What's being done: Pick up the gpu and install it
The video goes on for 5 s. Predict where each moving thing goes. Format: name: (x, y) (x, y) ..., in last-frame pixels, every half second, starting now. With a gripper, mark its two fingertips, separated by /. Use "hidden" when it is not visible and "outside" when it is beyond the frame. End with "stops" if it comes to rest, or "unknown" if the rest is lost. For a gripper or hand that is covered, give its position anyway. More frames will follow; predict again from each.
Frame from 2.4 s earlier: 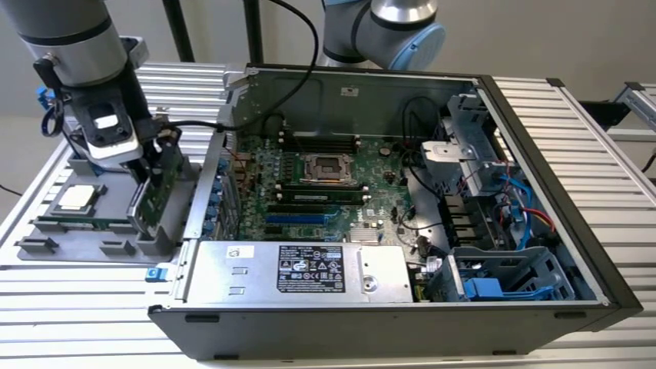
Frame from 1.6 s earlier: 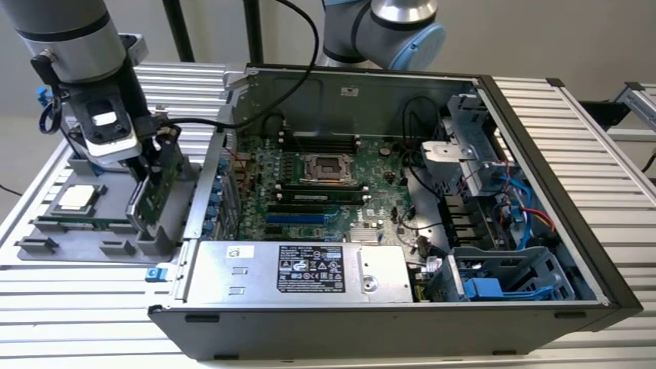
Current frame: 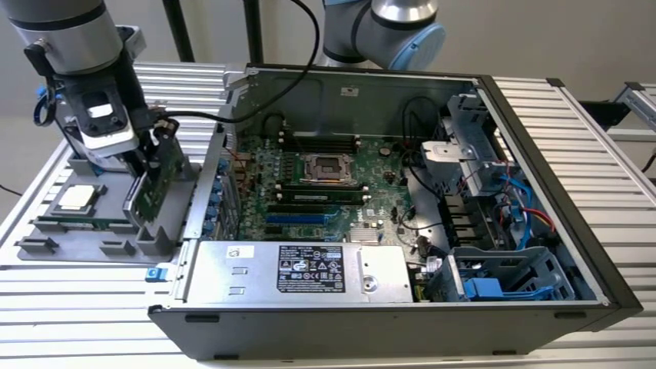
green graphics card: (153, 184) (152, 183) (151, 181) (150, 179) (150, 177) (149, 176) (148, 175) (148, 173) (147, 171) stops
gripper: (148, 176)/(148, 176) (147, 175)/(147, 175) (146, 173)/(146, 173) (145, 171)/(145, 171) (145, 170)/(145, 170) (144, 169)/(144, 169) (144, 168)/(144, 168) (143, 167)/(143, 167) (143, 166)/(143, 166) stops

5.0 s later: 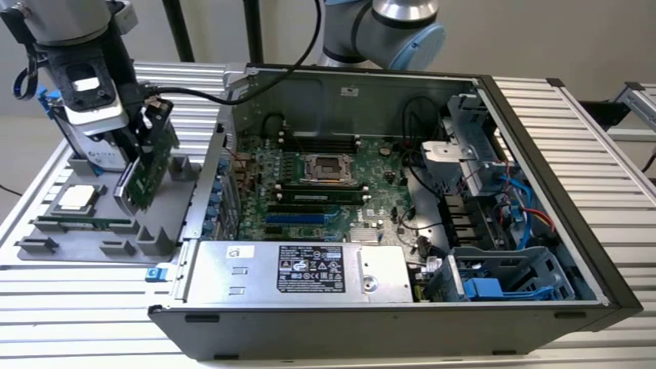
green graphics card: (146, 168) (144, 165) (143, 163) (142, 160) (141, 157) (141, 155) (140, 153) (139, 151) (138, 149) stops
gripper: (141, 162)/(141, 162) (140, 160)/(140, 160) (138, 157)/(138, 157) (137, 155)/(137, 155) (136, 153)/(136, 153) (135, 150)/(135, 150) (134, 148)/(134, 148) (133, 146)/(133, 146) (132, 144)/(132, 144) stops

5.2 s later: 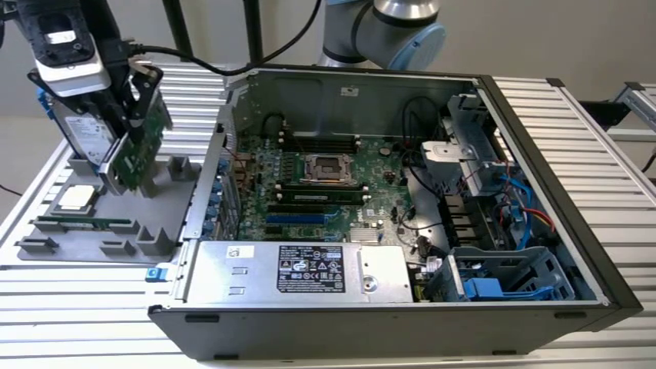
green graphics card: (135, 144) (134, 141) (132, 137) (131, 134) (131, 133) (130, 131) (129, 129) (129, 128) (128, 127) stops
gripper: (130, 140)/(130, 140) (128, 136)/(128, 136) (126, 133)/(126, 133) (125, 129)/(125, 129) (124, 127)/(124, 127) (123, 125)/(123, 125) (123, 125)/(123, 125) (122, 124)/(122, 124) (122, 123)/(122, 123) stops

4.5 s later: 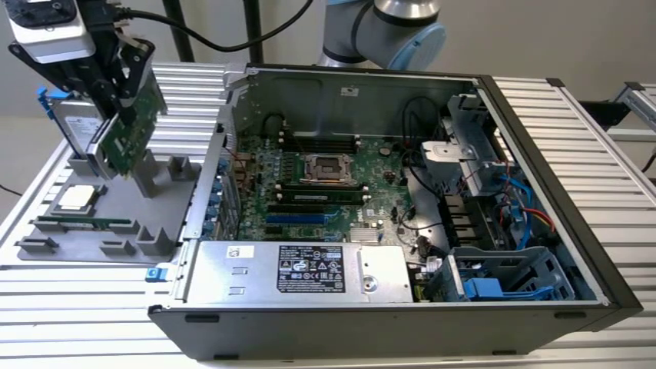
green graphics card: (127, 125) (126, 123) (125, 121) (123, 118) (122, 116) (121, 113) (120, 110) (118, 108) (117, 106) stops
gripper: (121, 121)/(121, 121) (120, 119)/(120, 119) (118, 116)/(118, 116) (117, 113)/(117, 113) (115, 110)/(115, 110) (114, 107)/(114, 107) (113, 105)/(113, 105) (112, 103)/(112, 103) (111, 101)/(111, 101) stops

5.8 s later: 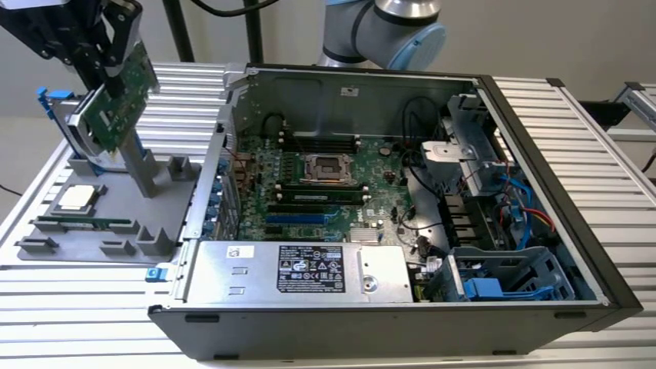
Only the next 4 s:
gripper: (107, 93)/(107, 93) (106, 91)/(106, 91) (105, 88)/(105, 88) (103, 85)/(103, 85) stops

